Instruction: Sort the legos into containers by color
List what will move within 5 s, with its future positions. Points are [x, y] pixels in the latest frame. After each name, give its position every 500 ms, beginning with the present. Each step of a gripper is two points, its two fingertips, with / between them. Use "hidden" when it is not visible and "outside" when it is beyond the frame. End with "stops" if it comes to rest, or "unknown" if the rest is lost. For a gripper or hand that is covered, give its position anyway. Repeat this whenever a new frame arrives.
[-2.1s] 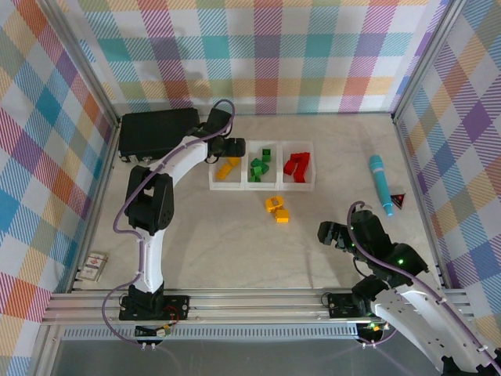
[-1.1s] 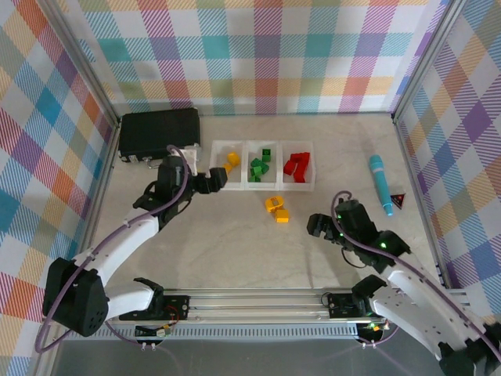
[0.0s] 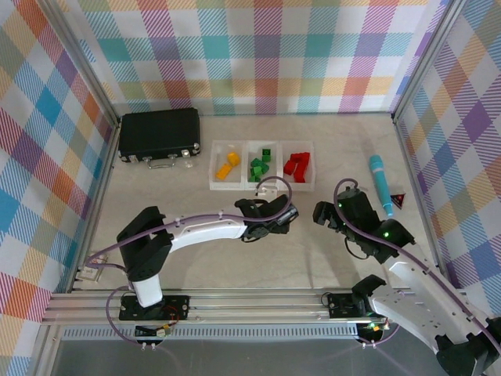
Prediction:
robot's left gripper: [250, 214]/[279, 217] [264, 215]/[292, 217] [270, 213]/[290, 213] [277, 213]/[289, 212] [277, 212]/[289, 212] [273, 185]/[285, 186] [218, 151]/[230, 150] [217, 154]/[228, 152] [220, 162]/[231, 160] [221, 167]/[237, 164] [213, 162]/[238, 158]
robot's right gripper: [321, 210]/[349, 219] [323, 211]/[351, 220] [325, 214]/[353, 222] [325, 215]/[353, 223] [326, 215]/[354, 223] [327, 214]/[355, 223] [326, 218]/[353, 227] [325, 220]/[352, 229] [319, 218]/[347, 224] stops

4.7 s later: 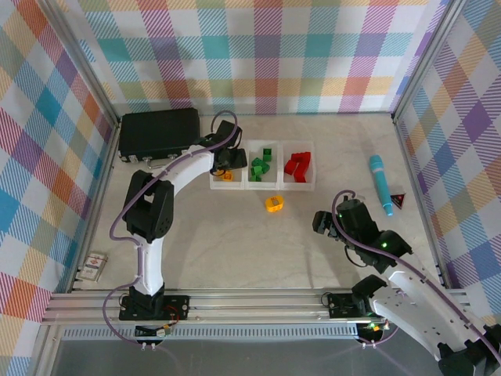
robot's left gripper: [220, 164]/[239, 161] [226, 180]/[252, 177] [256, 199]/[282, 198] [274, 191]/[291, 210] [272, 197]/[281, 217] [265, 193]/[275, 213] [264, 189]/[274, 207] [264, 190]/[273, 206] [264, 193]/[273, 209] [266, 196]/[274, 210] [269, 201]/[274, 209]
robot's right gripper: [320, 218]/[348, 225] [320, 219]/[347, 227] [325, 220]/[351, 228] [327, 225]/[354, 233] stops

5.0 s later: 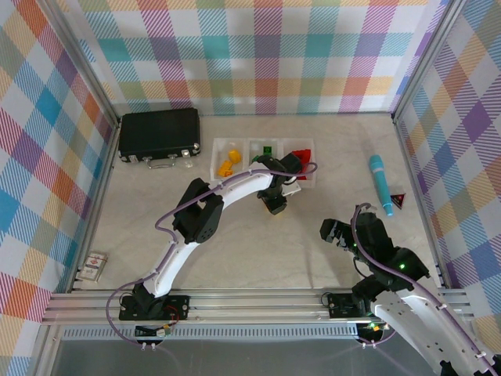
robot's left gripper: [269, 201]/[274, 209] [259, 167]/[268, 173] [216, 142]/[226, 142] [220, 150]/[229, 151] [220, 152]/[233, 152] [202, 144]/[225, 143] [163, 163]/[194, 160] [149, 193]/[178, 189] [157, 191]/[183, 188] [156, 185]/[182, 182] [159, 185]/[185, 183]
robot's right gripper: [327, 225]/[354, 233] [328, 225]/[355, 234] [328, 225]/[355, 233] [328, 226]/[355, 234] [328, 224]/[355, 233] [328, 222]/[356, 230] [324, 201]/[354, 197] [335, 192]/[361, 192] [326, 186]/[351, 184] [331, 182]/[356, 182] [331, 182]/[356, 182]

